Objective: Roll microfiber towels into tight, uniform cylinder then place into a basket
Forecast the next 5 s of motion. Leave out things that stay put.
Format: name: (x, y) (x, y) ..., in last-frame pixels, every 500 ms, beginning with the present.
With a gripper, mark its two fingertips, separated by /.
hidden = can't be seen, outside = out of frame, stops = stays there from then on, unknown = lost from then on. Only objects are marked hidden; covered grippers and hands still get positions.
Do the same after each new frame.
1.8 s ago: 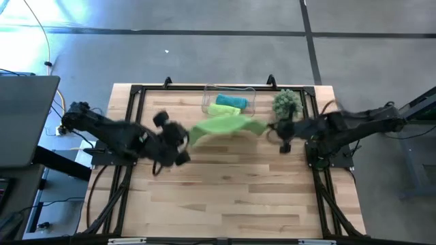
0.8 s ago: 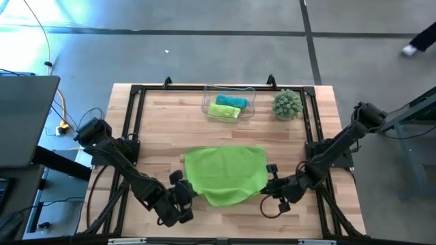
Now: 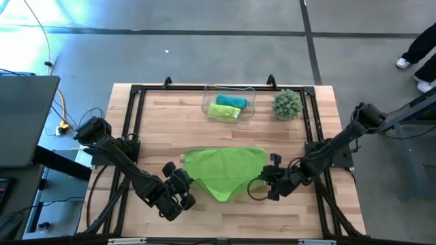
robot's left gripper: (194, 180)/(194, 180) (191, 169)/(191, 170) (191, 162)/(191, 162) (192, 154)/(192, 154) (193, 152)/(193, 152) (193, 152)/(193, 152) (193, 152)/(194, 153) (190, 158)/(194, 163) (190, 169)/(192, 174) (208, 196)/(208, 203) (207, 182)/(206, 188)
robot's right gripper: (258, 177)/(258, 177) (256, 167)/(256, 167) (256, 157)/(256, 157) (258, 151)/(258, 151) (259, 150)/(259, 150) (265, 156)/(268, 151) (260, 159)/(262, 154) (259, 162)/(262, 158) (257, 173)/(261, 170) (258, 154)/(261, 150) (242, 165)/(246, 162)

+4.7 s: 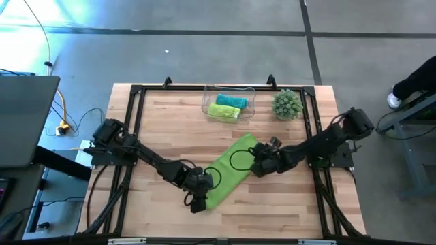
green microfiber towel: (231, 170) (234, 171) (235, 170) (236, 169) (238, 169) (239, 168) stops
robot's left gripper: (207, 193)/(208, 199) (207, 181)/(206, 187) (209, 191)/(208, 197) (213, 197)/(211, 203) (215, 190)/(213, 196) (215, 198)/(214, 204) (220, 202)/(217, 208) (222, 198)/(218, 203) (224, 201)/(220, 206) stops
robot's right gripper: (254, 154)/(257, 149) (236, 172)/(239, 168) (242, 172)/(245, 168) (244, 168)/(247, 164) (238, 185)/(240, 180) (243, 188)/(246, 183) (252, 196)/(253, 190) (254, 209)/(252, 203) (253, 210)/(251, 204) stops

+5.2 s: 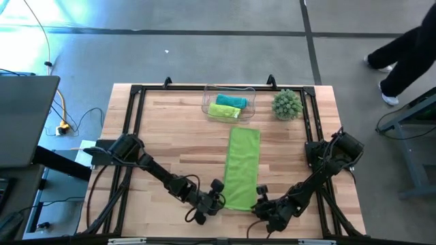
robot's left gripper: (224, 204)/(223, 207) (224, 210)/(224, 210) (225, 206)/(225, 206) (225, 198)/(225, 198) (225, 194)/(225, 194) (226, 193)/(226, 193) (226, 193)/(226, 193) (225, 195)/(225, 195) (226, 192)/(226, 195) (227, 197)/(225, 204) (227, 194)/(225, 201)
robot's right gripper: (251, 211)/(250, 207) (251, 210)/(251, 210) (250, 209)/(250, 208) (252, 197)/(252, 197) (255, 199)/(256, 196) (250, 210)/(250, 205) (250, 209)/(249, 200) (250, 204)/(249, 195) stops

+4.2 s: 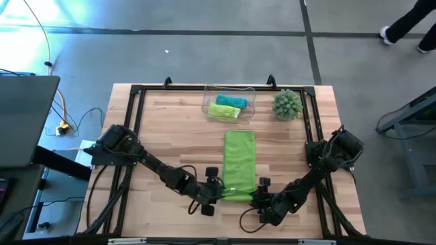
green microfiber towel: (239, 166) (238, 167) (237, 167) (235, 168) (234, 173) (236, 174) (236, 171) (236, 167) (235, 166) (234, 167) (231, 170)
robot's left gripper: (226, 190)/(226, 196) (226, 198)/(225, 205) (226, 194)/(225, 200) (225, 207)/(225, 208) (224, 207)/(224, 208) (219, 199)/(219, 200) (222, 207)/(221, 212) (226, 198)/(225, 204) (228, 192)/(228, 200) (227, 208)/(227, 209) (223, 204)/(224, 204)
robot's right gripper: (250, 204)/(251, 194) (249, 203)/(250, 194) (249, 203)/(250, 194) (250, 199)/(250, 198) (251, 205)/(251, 205) (248, 202)/(248, 202) (246, 201)/(246, 201) (250, 192)/(250, 192) (250, 192)/(250, 192) (250, 195)/(250, 195) (248, 197)/(248, 196)

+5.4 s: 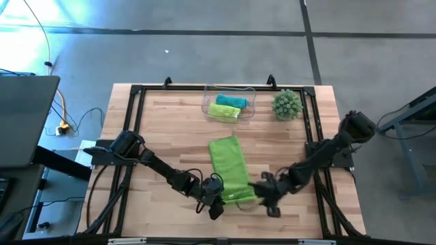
robot's left gripper: (223, 204)/(223, 204) (223, 204)/(223, 204) (223, 204)/(223, 204) (223, 204)/(224, 205) (223, 206)/(223, 207) (224, 206)/(224, 206) (224, 205)/(224, 207) (227, 197)/(226, 202) (233, 202)/(229, 210) (231, 196)/(228, 204) (229, 192)/(227, 200)
robot's right gripper: (259, 205)/(258, 199) (253, 202)/(251, 197) (250, 197)/(248, 191) (249, 197)/(249, 194) (250, 202)/(250, 201) (249, 199)/(249, 199) (250, 193)/(251, 192) stops

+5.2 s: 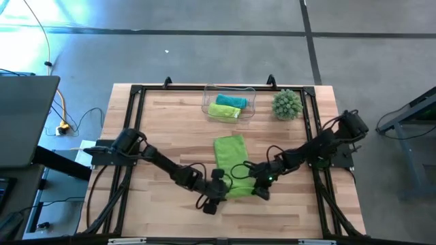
green microfiber towel: (233, 167) (233, 167) (233, 167) (233, 169) (234, 170) (235, 170) (237, 170) (238, 172) stops
robot's left gripper: (227, 192)/(225, 200) (225, 195)/(225, 202) (225, 195)/(225, 202) (227, 198)/(227, 205) (230, 198)/(228, 206) (227, 198)/(225, 205) (229, 188)/(229, 193) (227, 201)/(227, 202) (223, 205)/(224, 206) stops
robot's right gripper: (252, 194)/(253, 191) (254, 198)/(252, 192) (249, 196)/(246, 187) (248, 192)/(248, 186) (250, 195)/(250, 194) (249, 193)/(249, 193) (248, 193)/(248, 193) (252, 200)/(252, 198) (255, 205)/(253, 200) (249, 206)/(248, 201) (248, 206)/(246, 197)

